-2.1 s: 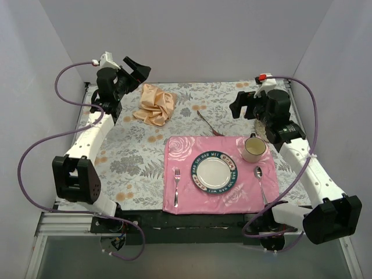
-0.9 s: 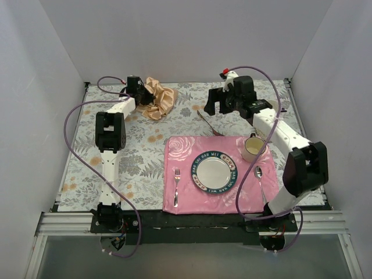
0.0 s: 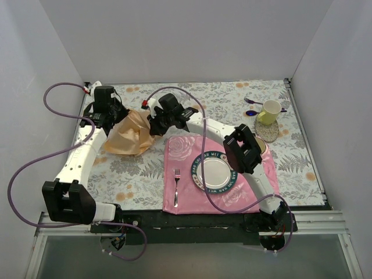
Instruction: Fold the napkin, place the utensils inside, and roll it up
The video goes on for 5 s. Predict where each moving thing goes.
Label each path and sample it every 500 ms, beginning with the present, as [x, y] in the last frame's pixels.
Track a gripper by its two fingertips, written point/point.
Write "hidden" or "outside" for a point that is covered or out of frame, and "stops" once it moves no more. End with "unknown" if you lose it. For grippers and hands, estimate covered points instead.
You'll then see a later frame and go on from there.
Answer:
orange satin napkin: [130, 134] [129, 128] [136, 147] [138, 154] [138, 154] [138, 154] [138, 154] [129, 157] [98, 167] [66, 177] [79, 173]
robot's left gripper: [125, 111]/[126, 110] [90, 89]/[92, 88] [106, 127]/[124, 115] [137, 155]/[154, 144] [129, 176]/[141, 160] [136, 174]/[140, 164] [136, 167]/[137, 166] [131, 162]/[132, 161] [108, 123]/[108, 122] [1, 121]/[2, 119] [65, 80]/[66, 79]
robot's right gripper: [151, 133]/[151, 133] [135, 124]/[135, 124] [163, 138]/[173, 130] [164, 166]/[172, 157] [159, 183]/[165, 168] [164, 184]/[169, 167] [148, 194]/[149, 180] [152, 182]/[152, 180] [141, 155]/[141, 155] [115, 171]/[115, 171] [133, 123]/[133, 123]

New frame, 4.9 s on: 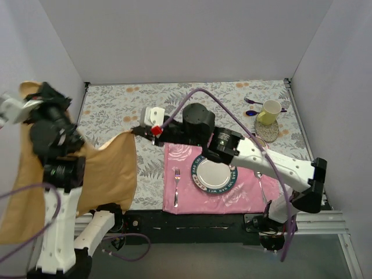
orange satin napkin: [67, 177] [115, 154] [122, 142] [126, 136] [130, 130] [132, 127] stops
robot's left gripper: [44, 82]/[46, 80] [95, 98]/[97, 97] [106, 105]/[117, 98] [140, 143]/[145, 141] [157, 124]/[161, 122] [140, 130]/[152, 124] [131, 149]/[139, 146] [127, 152]/[134, 149] [127, 152]/[131, 150] stops
robot's right gripper: [129, 132]/[129, 132] [159, 109]/[163, 105] [160, 112]/[170, 105] [171, 125]/[181, 117] [177, 126]/[187, 118] [163, 134]/[170, 129] [152, 144]/[155, 142] [153, 144]/[155, 142] [153, 145]/[154, 144] [153, 148]/[155, 147] [153, 150]/[155, 149]

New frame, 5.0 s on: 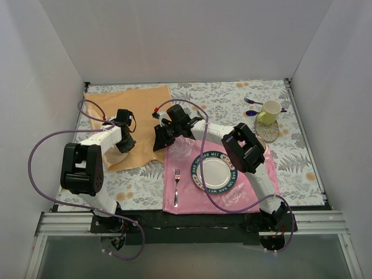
orange satin napkin: [132, 127] [131, 128] [128, 129] [122, 130] [121, 131] [118, 135] stops
robot's left gripper: [125, 151]/[128, 149] [124, 151]/[125, 151] [64, 162]/[69, 151] [96, 146]/[110, 132] [107, 161]/[117, 150] [102, 161]/[115, 149] [152, 155]/[164, 154] [159, 165]/[165, 166] [159, 166]/[164, 167] stops
robot's right gripper: [153, 150]/[155, 149] [153, 150]/[154, 149] [150, 152]/[152, 152] [154, 146]/[156, 144] [163, 142]/[165, 140] [163, 142]/[166, 140] [185, 135]/[188, 133] [191, 132]/[194, 130] stops

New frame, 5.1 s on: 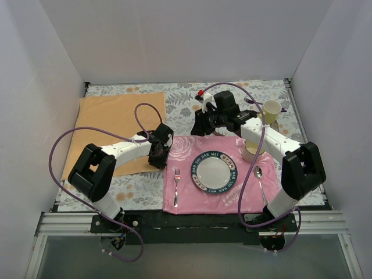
robot's left gripper: [159, 167]/[162, 168] [157, 168]/[159, 168] [157, 160]/[158, 160] [160, 151]/[161, 151] [157, 143]/[158, 143] [164, 148]/[165, 148] [168, 151]/[170, 151] [170, 156]/[171, 156] [170, 156]/[171, 156] [165, 160]/[174, 159] [114, 152]/[130, 136]
robot's right gripper: [191, 133]/[193, 131] [190, 133]/[192, 132] [189, 134]/[191, 132] [172, 143]/[179, 142] [167, 143]/[174, 144] [167, 140]/[174, 145] [170, 144]/[177, 150] [177, 142]/[185, 145] [167, 147]/[173, 150] [168, 148]/[168, 148] [168, 147]/[169, 147]

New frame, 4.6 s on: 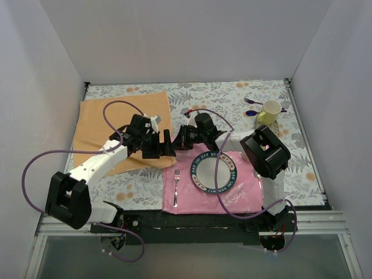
orange satin napkin: [124, 134] [124, 134] [124, 134] [124, 134] [124, 135] [124, 136] [127, 134] [131, 131] [135, 128] [138, 126] [139, 123]
robot's left gripper: [159, 157]/[175, 154] [105, 159]/[117, 140] [84, 185]/[88, 163] [76, 185]/[78, 173] [77, 183]/[79, 173] [74, 183]/[74, 179] [71, 181]/[71, 179] [73, 151]/[74, 149] [115, 114]/[116, 114] [134, 103]/[136, 103] [145, 96]/[146, 95]
robot's right gripper: [168, 148]/[168, 148] [169, 149]/[170, 149] [173, 144]/[178, 141] [177, 145]/[182, 143] [178, 146]/[183, 144] [178, 146]/[183, 144] [179, 148]/[184, 146] [180, 148]/[184, 147] [186, 147]/[191, 146] [193, 144]/[198, 144] [193, 145]/[198, 145]

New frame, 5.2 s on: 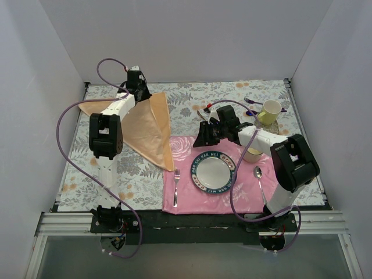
robot's left gripper: [148, 96]/[149, 95] [152, 89]/[153, 89] [155, 93]/[156, 93] [156, 89]/[157, 88] [160, 93]/[161, 93] [161, 92]/[162, 92] [155, 92]/[164, 89] [99, 117]/[107, 107] [106, 124]/[111, 114] [107, 126]/[111, 118] [106, 125]/[109, 118]
robot's right gripper: [193, 145]/[199, 145] [193, 146]/[198, 145] [193, 146]/[198, 145] [193, 147]/[198, 146] [193, 146]/[198, 146] [193, 147]/[198, 147] [191, 143]/[196, 142] [171, 159]/[177, 154] [171, 163]/[178, 158] [169, 158]/[176, 155] [166, 155]/[173, 152]

